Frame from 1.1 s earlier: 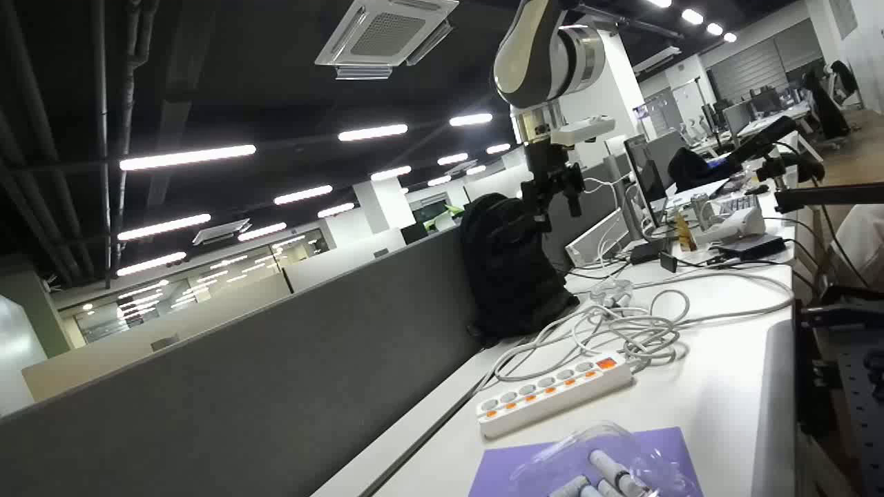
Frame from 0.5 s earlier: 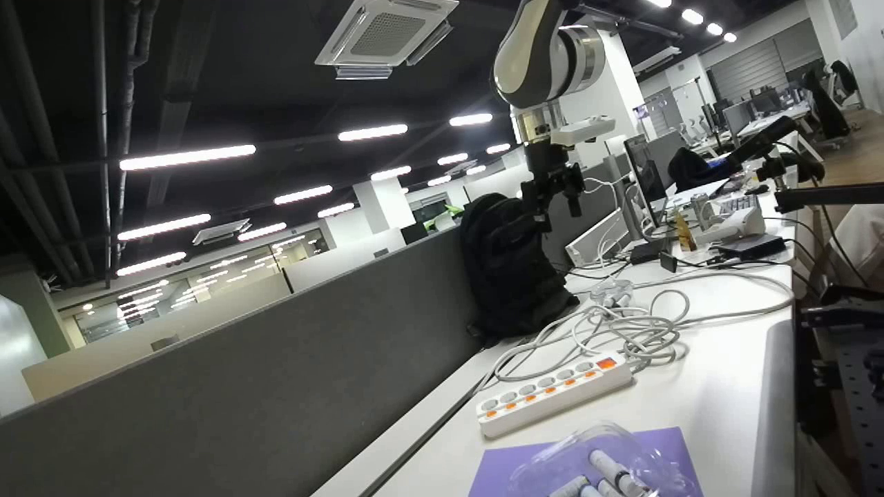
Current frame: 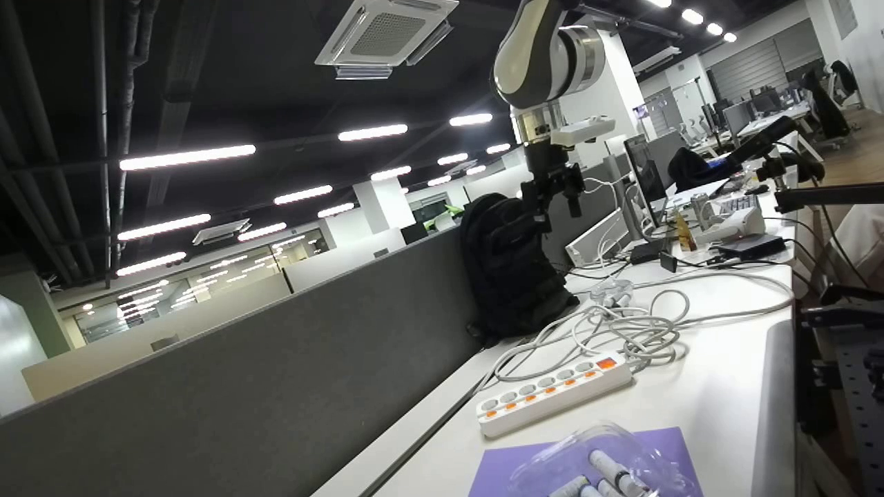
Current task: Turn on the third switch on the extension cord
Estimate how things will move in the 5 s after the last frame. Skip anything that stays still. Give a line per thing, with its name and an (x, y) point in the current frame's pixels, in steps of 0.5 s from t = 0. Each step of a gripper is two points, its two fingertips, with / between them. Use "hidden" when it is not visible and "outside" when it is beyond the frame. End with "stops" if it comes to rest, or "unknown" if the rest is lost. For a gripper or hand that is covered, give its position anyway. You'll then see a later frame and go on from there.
gripper: (574, 217)/(547, 232) (554, 243)/(529, 259) (521, 304)/(505, 317) (505, 335)/(502, 338) (507, 353)/(507, 353) (508, 358)/(507, 358) (508, 380)/(507, 380) (518, 390)/(517, 391) (525, 392)/(524, 392) (527, 397)/(527, 397) (530, 400)/(530, 400)

